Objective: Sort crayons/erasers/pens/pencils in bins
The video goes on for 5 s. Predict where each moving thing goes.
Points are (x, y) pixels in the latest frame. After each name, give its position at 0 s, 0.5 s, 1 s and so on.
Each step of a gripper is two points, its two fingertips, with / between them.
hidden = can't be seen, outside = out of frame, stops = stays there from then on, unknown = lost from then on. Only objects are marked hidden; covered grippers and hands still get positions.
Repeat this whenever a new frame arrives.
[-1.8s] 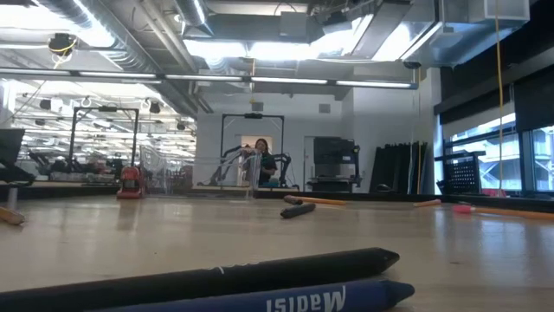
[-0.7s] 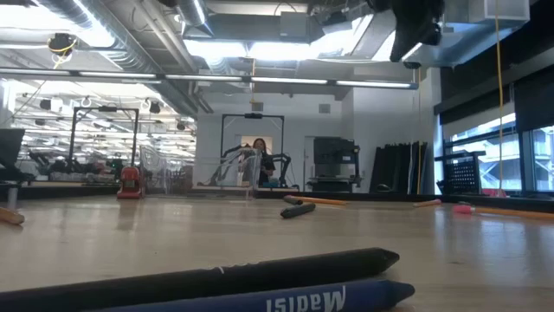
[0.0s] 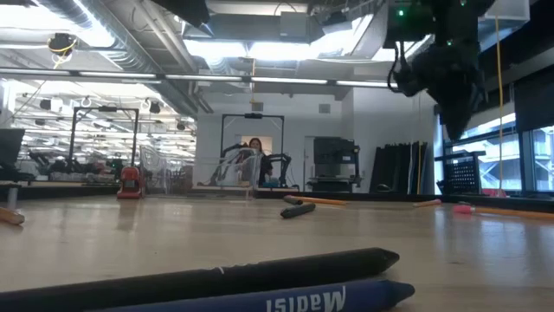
orange pencil with pink eraser cap: (509, 213) (509, 213) (509, 213) (509, 213) (509, 213) (509, 213) (509, 213) (500, 187) (488, 155) (487, 104) (499, 45)
robot's right gripper: (454, 142)/(454, 143) (446, 157)/(451, 160) (448, 190)/(455, 191) (458, 208)/(465, 209) (458, 212)/(466, 213) (461, 213)/(465, 214) (460, 213)/(463, 213) (445, 202)/(447, 202) (412, 158)/(413, 159) (404, 96)/(405, 97) (436, 35)/(435, 40)

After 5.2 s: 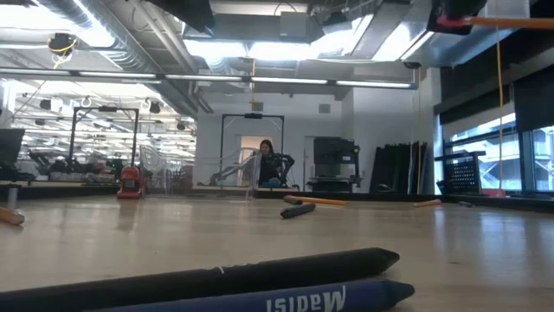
robot's left gripper: (205, 30)/(213, 28) (214, 28)/(220, 27) (223, 35)/(227, 35) (242, 36)/(244, 34) (260, 28)/(261, 25) (266, 25)/(266, 20) (267, 21)/(266, 15) (241, 25)/(241, 18) (142, 63)/(144, 60) (99, 81)/(103, 79) (122, 82)/(127, 79)
robot's right gripper: (460, 20)/(457, 26) outside outside outside outside outside outside outside outside outside (380, 60)/(385, 64)

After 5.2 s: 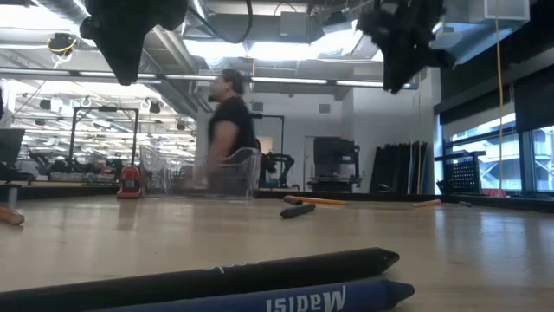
robot's left gripper: (127, 84)/(131, 81) (132, 84)/(137, 81) (132, 84)/(137, 81) (149, 78)/(155, 72) (89, 73)/(101, 71) (2, 124)/outside outside outside (7, 199)/outside outside outside
robot's right gripper: (385, 94)/(392, 96) (353, 84)/(356, 89) (335, 129)/(328, 130) (324, 141)/(318, 141) (325, 82)/(320, 85) (328, 62)/(323, 65) stops

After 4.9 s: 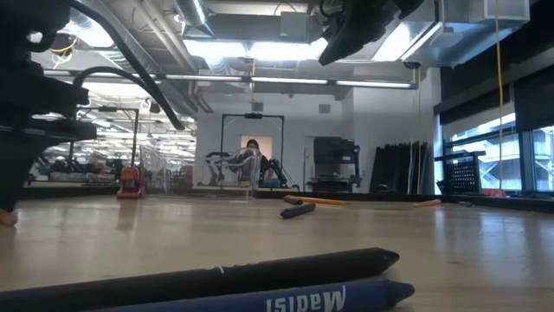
orange pencil with pink eraser cap: (3, 217) (23, 212) (38, 211) (100, 155) (209, 99) (246, 67) (260, 55) (260, 55) (258, 56) stops
robot's left gripper: (1, 213)/outside outside (6, 211)/(6, 212) (108, 153)/(108, 153) (220, 95)/(220, 95) (261, 57)/(261, 57) (268, 51)/(268, 51) (268, 51)/(268, 51) (265, 53)/(265, 53) (262, 54)/(262, 54) (258, 59)/(258, 59)
robot's right gripper: (327, 61)/(322, 64) (330, 63)/(326, 68) (337, 38)/(334, 45) (355, 7)/(352, 15) (391, 3)/(385, 12) (392, 5)/(387, 15) (367, 22)/(363, 31) (348, 32)/(345, 38) (332, 30)/(327, 43) (319, 18)/(315, 32) (314, 8)/(307, 22)

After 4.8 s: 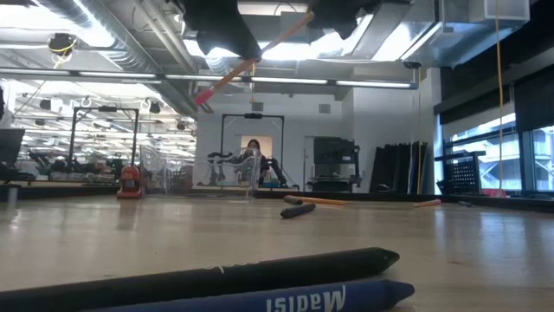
orange pencil with pink eraser cap: (255, 58) (253, 61) (253, 61) (253, 61) (253, 61) (256, 65) (258, 68) (316, 36) (372, 3) hidden hidden
robot's left gripper: (260, 56)/(260, 56) (258, 59)/(258, 59) (258, 59)/(258, 59) (257, 59)/(257, 59) (257, 60)/(257, 60) (257, 60)/(257, 59) (258, 65)/(260, 59) (255, 48)/(257, 39) (246, 10)/outside outside outside
robot's right gripper: (315, 12)/(309, 26) (309, 19)/(304, 32) (302, 29)/(297, 39) (301, 28)/(296, 38) (299, 31)/(297, 34) (299, 31)/(298, 33) (300, 34)/(299, 36) (347, 17)/(346, 19) outside outside outside

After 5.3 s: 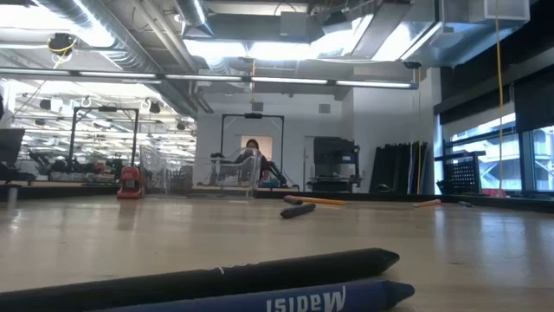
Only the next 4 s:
robot's left gripper: outside outside outside outside outside outside outside (217, 1)/outside (223, 12)/outside

